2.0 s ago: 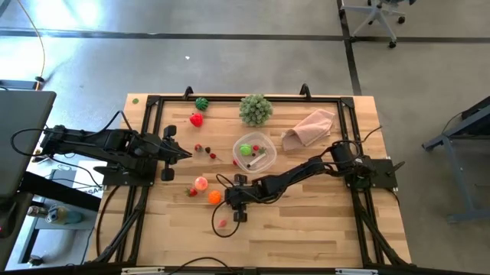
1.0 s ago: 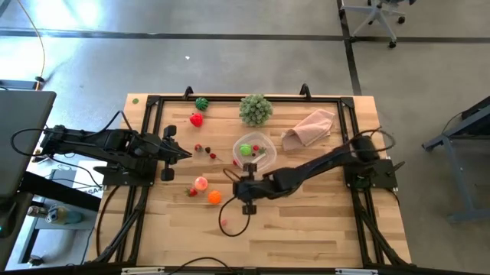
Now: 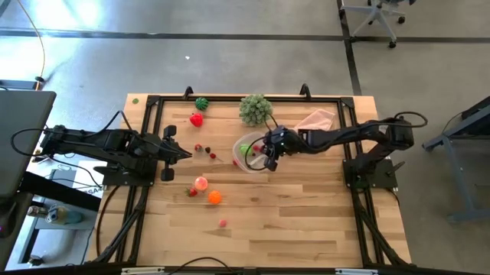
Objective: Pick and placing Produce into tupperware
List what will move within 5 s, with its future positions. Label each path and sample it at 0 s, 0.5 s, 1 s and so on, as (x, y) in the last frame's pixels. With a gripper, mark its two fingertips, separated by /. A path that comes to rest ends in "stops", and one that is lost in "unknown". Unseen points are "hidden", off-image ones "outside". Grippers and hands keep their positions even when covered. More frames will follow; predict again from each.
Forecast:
robot's right gripper: (260, 152)/(261, 149) (262, 158)/(263, 155) (261, 158)/(262, 155) (261, 158)/(262, 155) (260, 158)/(262, 152) (246, 161)/(247, 153) (252, 211)/(250, 202) (245, 217)/(244, 209) (230, 225)/(228, 216) (225, 230)/(223, 218) (224, 229)/(222, 218)

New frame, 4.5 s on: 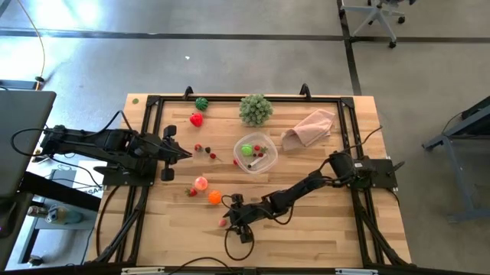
robot's right gripper: (225, 230)/(223, 218) (224, 229)/(222, 218) (224, 229)/(221, 217) (221, 230)/(219, 218) (221, 229)/(219, 218) (222, 227)/(220, 218) (222, 227)/(220, 218) (221, 225)/(221, 219) (221, 225)/(220, 219) (226, 203)/(225, 196) (243, 159)/(244, 152)

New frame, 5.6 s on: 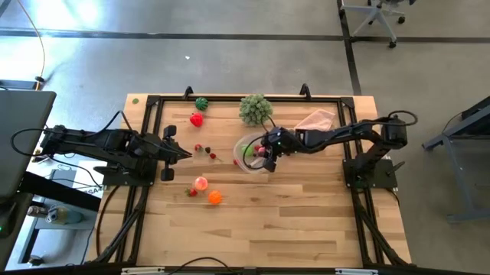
robot's right gripper: (258, 155)/(259, 150) (259, 159)/(261, 154) (258, 158)/(260, 153) (258, 159)/(260, 152) (259, 150)/(261, 143) (288, 154)/(290, 148) (303, 154)/(305, 149) (302, 144)/(303, 140) (305, 142)/(306, 141) stops

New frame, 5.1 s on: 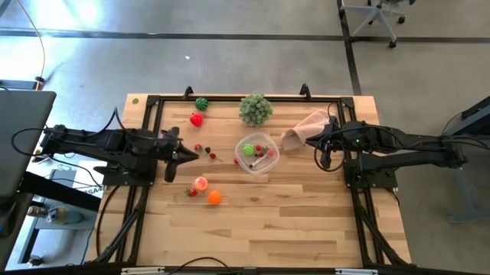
robot's left gripper: (199, 156)/(199, 157) (201, 164)/(201, 164) (203, 166)/(203, 167) (211, 194)/(211, 195) (213, 192)/(211, 199) (216, 189)/(214, 204) (216, 191)/(214, 207) stops

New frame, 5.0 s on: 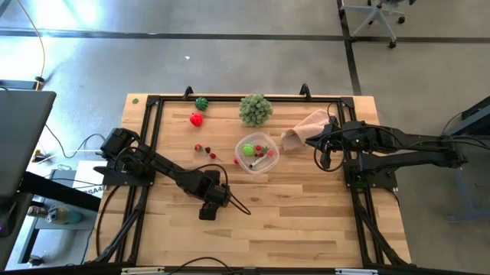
robot's left gripper: (218, 193)/(216, 204) (218, 193)/(216, 204) (221, 192)/(220, 203) (251, 167)/(249, 181) (247, 162)/(246, 168) (245, 176)/(243, 186) (257, 190)/(252, 207) (254, 200)/(250, 213) (252, 186)/(250, 199) (255, 194)/(252, 207) (258, 196)/(256, 209)

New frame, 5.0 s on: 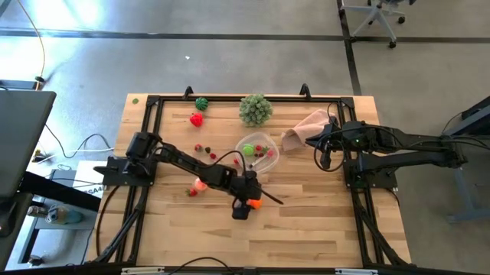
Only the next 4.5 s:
orange: (255, 202) (254, 202) (254, 202) (254, 202) (254, 202) (254, 202) (254, 202) (254, 202) (256, 197) (260, 186)
robot's left gripper: (258, 196)/(256, 209) (258, 197)/(256, 210) (257, 197)/(254, 210) (257, 198)/(254, 210) (257, 198)/(254, 210) (257, 197)/(255, 209) (257, 197)/(255, 208) (257, 196)/(255, 207) (260, 196)/(257, 208) (266, 185)/(263, 198)

